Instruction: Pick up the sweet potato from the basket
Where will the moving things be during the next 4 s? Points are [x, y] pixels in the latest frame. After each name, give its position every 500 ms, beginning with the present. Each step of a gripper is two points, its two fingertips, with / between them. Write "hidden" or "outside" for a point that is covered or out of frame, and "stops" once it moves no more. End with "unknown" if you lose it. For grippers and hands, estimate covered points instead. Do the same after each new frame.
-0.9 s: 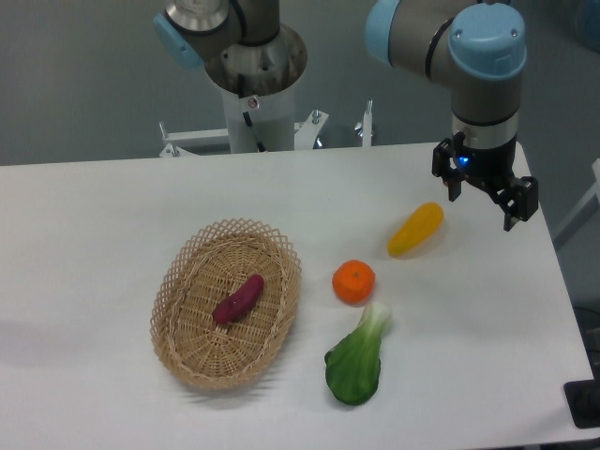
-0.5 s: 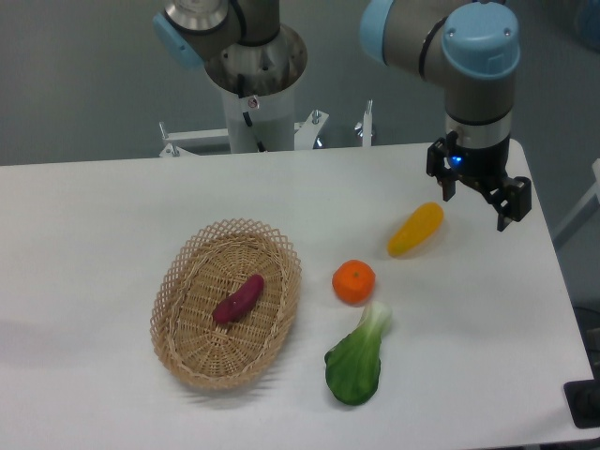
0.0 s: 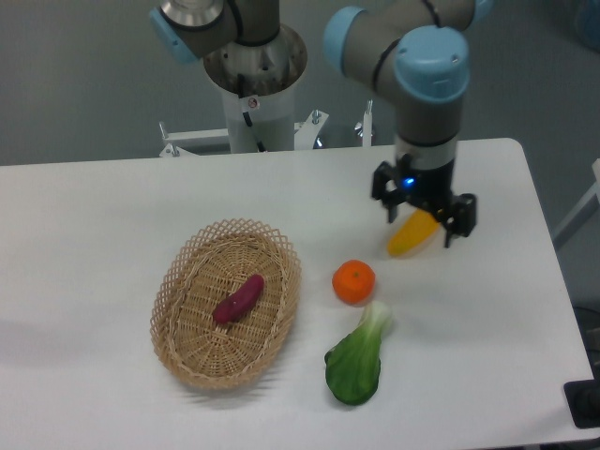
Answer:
purple sweet potato: [238, 299] [238, 299] [238, 299] [238, 299] [238, 299] [239, 301] [310, 302] [420, 278] [458, 266]
gripper: [447, 242]/[394, 220] [360, 268]/[308, 249] [284, 299]/[243, 272] [259, 318]/[222, 288] [246, 310]/[233, 299] [243, 308]/[237, 303] [295, 317]/[287, 311] [427, 283]/[418, 277] [482, 264]/[473, 259]

